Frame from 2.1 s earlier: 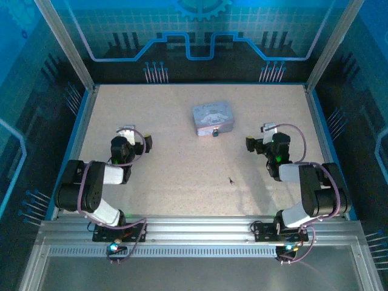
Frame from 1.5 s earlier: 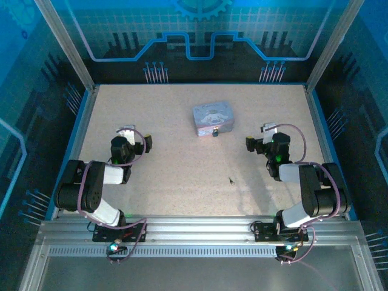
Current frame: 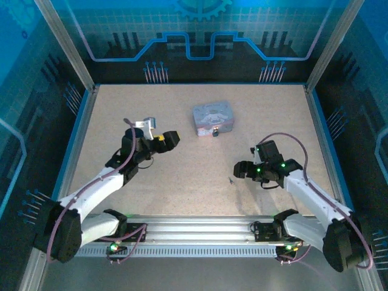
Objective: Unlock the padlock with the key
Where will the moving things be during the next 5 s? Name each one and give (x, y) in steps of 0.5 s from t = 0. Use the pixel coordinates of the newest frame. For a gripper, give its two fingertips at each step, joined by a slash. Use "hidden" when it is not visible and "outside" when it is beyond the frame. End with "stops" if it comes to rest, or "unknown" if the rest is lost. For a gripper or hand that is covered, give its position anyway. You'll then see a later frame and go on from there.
small metal key: (231, 181) (231, 181) (231, 181) (231, 181) (231, 180) (229, 174) (222, 152) (211, 136) (206, 136) (206, 135) (207, 131)
robot's left gripper: (163, 137)/(178, 134) (173, 140)/(187, 136) (173, 140)/(187, 136) (173, 141)/(187, 137) (173, 141)/(187, 137) (172, 140)/(186, 135) (179, 129)/(191, 124) (194, 129)/(203, 125) (201, 131)/(207, 129) (205, 130)/(206, 129) (206, 129)/(206, 129)
robot's right gripper: (236, 172)/(251, 174) (232, 179)/(242, 181) (230, 180)/(238, 181) (229, 182)/(235, 183) (231, 183)/(234, 183) (231, 177)/(231, 177) (224, 152)/(224, 152) (211, 138)/(211, 138) (208, 138)/(208, 138) (208, 137)/(208, 137) (209, 135)/(213, 135)

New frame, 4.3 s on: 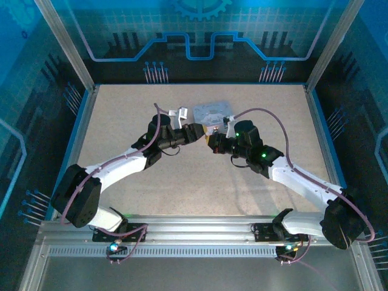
small metal key: (206, 136) (207, 132) (208, 128) (208, 127) (207, 126) (211, 128) (216, 130) (225, 135) (245, 146) (250, 152) (252, 152)
robot's left gripper: (203, 131)/(207, 129) (206, 129)/(206, 129) (206, 122)/(206, 122) (207, 120)/(207, 120) (207, 119)/(207, 119) (207, 119)/(207, 119) (204, 118)/(208, 119) (195, 112)/(210, 114) (211, 113)/(228, 115) (227, 117)/(244, 123) (228, 120)/(244, 129)
robot's right gripper: (208, 139)/(208, 139) (208, 137)/(208, 137) (215, 129)/(221, 129) (206, 131)/(210, 129) (206, 128)/(208, 127) (207, 128)/(207, 128) (209, 130)/(209, 130) (227, 136)/(227, 136) (248, 149)/(248, 149) (251, 156)/(251, 156) (252, 155)/(252, 155)

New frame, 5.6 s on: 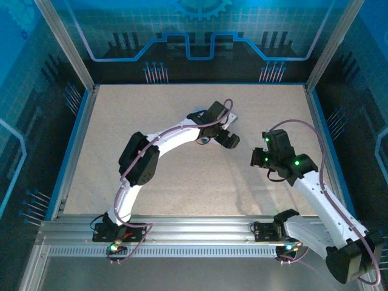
small metal key: (254, 153) (254, 155) (243, 151) (229, 141) (218, 136) (217, 138) stops
robot's left gripper: (219, 132)/(234, 143) (216, 140)/(232, 151) (203, 131)/(220, 139) (181, 142)/(198, 147) (187, 148)/(201, 152) (194, 145)/(205, 148) (197, 143)/(206, 146) (199, 144)/(207, 148) (201, 145)/(207, 148) stops
robot's right gripper: (255, 155)/(255, 155) (255, 157)/(255, 157) (245, 155)/(245, 155) (226, 142)/(226, 142) (218, 140)/(218, 140) (218, 138)/(218, 138) (218, 138)/(218, 138) (218, 138)/(218, 138) (217, 138)/(217, 138) stops

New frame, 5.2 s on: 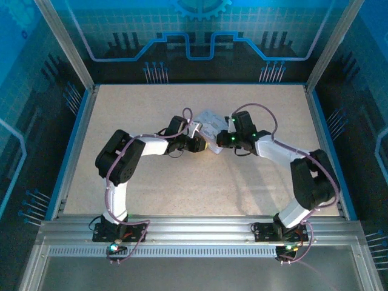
small metal key: (217, 139) (219, 144) (221, 149) (223, 159) (222, 164) (220, 165) (218, 163) (215, 160) (214, 157) stops
robot's right gripper: (218, 140)/(218, 140) (222, 153)/(222, 153) (223, 151)/(223, 151) (224, 162)/(224, 162) (225, 166)/(225, 166) (221, 166)/(221, 166) (219, 164)/(219, 164) (216, 160)/(216, 160) (214, 159)/(214, 159) stops

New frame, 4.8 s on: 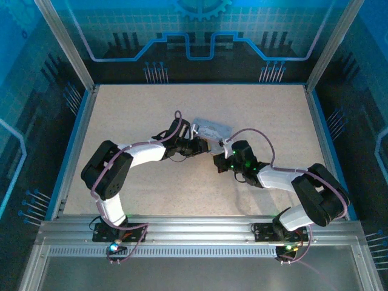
small dark padlock: (209, 149) (209, 149) (209, 149) (208, 149) (207, 149) (208, 151) (207, 154) (207, 156) stops
robot's left gripper: (205, 150)/(208, 149) (205, 150)/(208, 149) (206, 150)/(208, 148) (205, 149)/(208, 148) (204, 149)/(207, 148) (204, 152)/(209, 150) (198, 155)/(207, 151) (198, 155)/(204, 150) (196, 160)/(202, 154) (200, 160)/(204, 154) (201, 161)/(205, 156)

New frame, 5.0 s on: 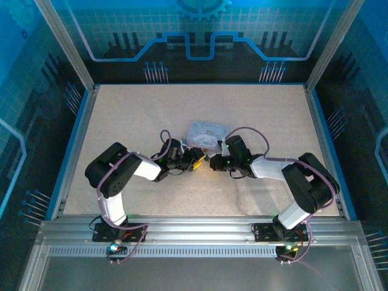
robot's left gripper: (201, 161)/(205, 155) (203, 160)/(207, 154) (204, 158)/(207, 154) (205, 157)/(206, 155) (207, 155)/(207, 154) (207, 155)/(207, 154) stops
robot's right gripper: (210, 163)/(210, 163) (209, 163)/(209, 163) (209, 162)/(209, 162) (209, 161)/(209, 161) (212, 156)/(219, 158) (225, 146)/(241, 138) (220, 166)/(231, 145) (222, 172)/(226, 151) (215, 166)/(218, 152) (213, 160)/(215, 153) (213, 159)/(214, 153)

